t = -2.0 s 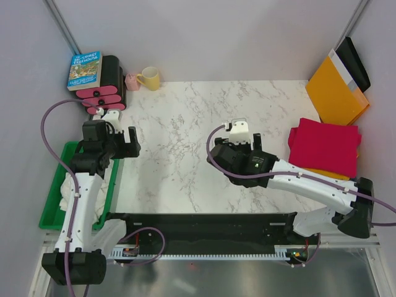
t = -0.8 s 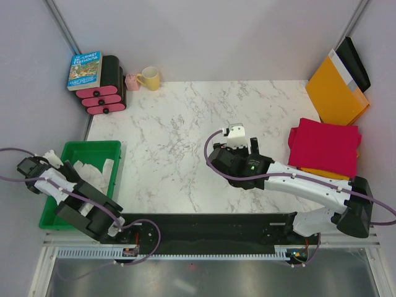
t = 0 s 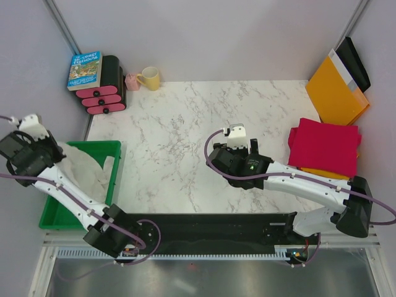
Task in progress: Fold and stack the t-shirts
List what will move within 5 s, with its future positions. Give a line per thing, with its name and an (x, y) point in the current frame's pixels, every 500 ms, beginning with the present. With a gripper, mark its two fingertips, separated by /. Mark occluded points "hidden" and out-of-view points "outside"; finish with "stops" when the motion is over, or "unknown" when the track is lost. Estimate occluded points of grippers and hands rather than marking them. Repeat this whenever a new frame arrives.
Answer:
white t-shirt: (82, 174) (124, 131) (146, 119) (193, 167) stops
robot's left gripper: (61, 148)/(61, 148) (122, 91)/(122, 91) (135, 74)/(135, 74) (164, 119)/(178, 128) (142, 150)/(158, 157) (140, 165)/(149, 167) (141, 170)/(152, 171) (144, 172)/(152, 172) (149, 170)/(152, 171) (150, 176)/(150, 176) (150, 160)/(150, 160)
robot's right gripper: (226, 156)/(249, 154) (222, 145)/(247, 143) (234, 141)/(260, 143) (234, 144)/(259, 146) (230, 157)/(254, 157) (228, 159)/(252, 159) (229, 158)/(253, 158) (229, 158)/(253, 159) (229, 159)/(253, 159) (229, 159)/(252, 159) (251, 172)/(256, 173)

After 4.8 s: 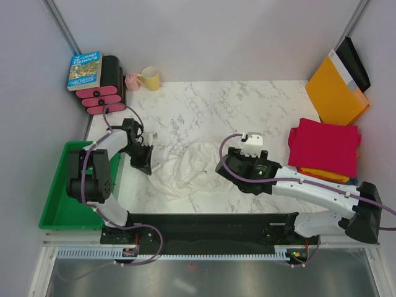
white t-shirt: (193, 170) (193, 165) (193, 165) (188, 152) (183, 138) (189, 132) (198, 130) (205, 145) (205, 155) (205, 142) (204, 134)
robot's left gripper: (151, 173)/(151, 173) (150, 151)/(150, 151) (150, 151)/(150, 151) (150, 151)/(150, 151) (138, 139)/(138, 139) (101, 82)/(101, 82) (102, 82)/(102, 82) (100, 95)/(100, 95) (121, 114)/(121, 114) (129, 98)/(129, 98) (128, 104)/(128, 104)
robot's right gripper: (234, 163)/(254, 165) (251, 172)/(258, 174) (235, 177)/(242, 178) (234, 183)/(236, 183) (242, 154)/(242, 154) (298, 84)/(298, 84) (280, 93)/(280, 93) (303, 107)/(303, 107) (272, 117)/(272, 117) (270, 88)/(270, 88) (256, 88)/(268, 91)

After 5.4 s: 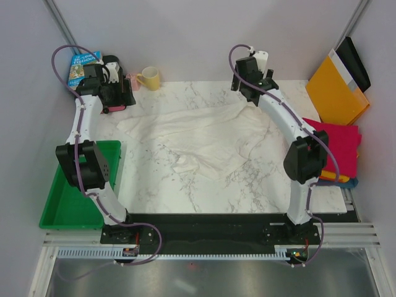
white t-shirt: (204, 135) (204, 135) (204, 135) (204, 135) (204, 135) (204, 135) (205, 136) (213, 145) (224, 165) stops
robot's left gripper: (116, 104)/(135, 102) (115, 110)/(134, 109) (121, 127)/(139, 127) (122, 132)/(139, 132) (121, 133)/(138, 134) (122, 134)/(139, 134) (122, 135)/(140, 136) (123, 136)/(140, 137) (125, 143)/(141, 146) (150, 151)/(160, 162) (163, 166)/(168, 178)
robot's right gripper: (240, 86)/(260, 89) (205, 165)/(211, 164) (165, 180)/(176, 175) (178, 168)/(190, 165) (194, 172)/(210, 170) (210, 167)/(226, 169) (216, 168)/(229, 172) (225, 185)/(225, 185) (243, 197)/(243, 197) (247, 195)/(247, 195) (246, 195)/(246, 195)

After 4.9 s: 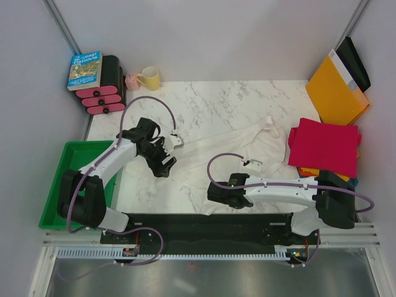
white t-shirt: (224, 165) (224, 165) (224, 165) (193, 132) (196, 142) (201, 128) (195, 99) (197, 137) (207, 156) (209, 152) (209, 152)
robot's left gripper: (162, 162)/(168, 175) (165, 177)/(168, 186) (166, 177)/(166, 177) (118, 111)/(118, 111) (117, 121)/(117, 121) (128, 91)/(128, 91) (125, 83)/(125, 83) (116, 113)/(116, 113) (135, 124)/(135, 124) (127, 112)/(142, 115) (132, 134)/(144, 136)
robot's right gripper: (246, 195)/(246, 195) (246, 195)/(246, 195) (246, 196)/(246, 196) (265, 142)/(265, 142) (270, 122)/(270, 122) (279, 101)/(279, 101) (276, 94)/(276, 94) (286, 123)/(286, 123) (269, 129)/(269, 129) (255, 113)/(274, 117) (236, 139)/(254, 141)

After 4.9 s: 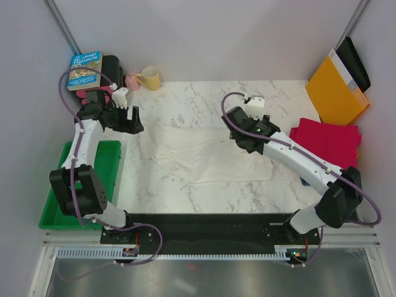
robot's left gripper: (127, 125)/(143, 129) (140, 148)/(149, 149) (140, 160)/(149, 160) (141, 157)/(150, 157) (145, 156)/(146, 156) (145, 156)/(145, 156) (146, 159)/(146, 159) (146, 160)/(146, 160) (146, 161)/(146, 161) (134, 139)/(134, 139) (110, 122)/(110, 122)
robot's right gripper: (241, 131)/(259, 134) (233, 149)/(251, 152) (232, 152)/(250, 154) (232, 155)/(249, 158) (232, 156)/(249, 159) (257, 159)/(266, 163) (257, 150)/(264, 153) (262, 151)/(269, 154) (264, 154)/(264, 154) (268, 120)/(268, 120) (288, 104)/(288, 104)

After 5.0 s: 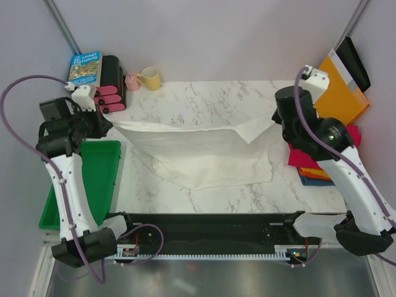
white t-shirt: (201, 152) (209, 153) (209, 153) (199, 147) (185, 124) (174, 134) (184, 175) (197, 167) (195, 152) (193, 147) (191, 131)
robot's left gripper: (112, 124)/(112, 124) (104, 115)/(104, 115) (69, 131)/(69, 131) (112, 106)/(112, 106) (105, 82)/(105, 82) (83, 126)/(83, 126) (83, 152)/(83, 152) (130, 118)/(130, 118) (141, 99)/(141, 99) (138, 95)/(138, 95) (135, 86)/(135, 86)
robot's right gripper: (284, 107)/(284, 107) (351, 85)/(351, 85) (370, 63)/(370, 63) (293, 48)/(293, 48) (263, 47)/(263, 47) (264, 84)/(264, 84) (291, 86)/(291, 86) (322, 54)/(322, 54) (275, 71)/(275, 71) (271, 68)/(271, 68) (291, 66)/(291, 66)

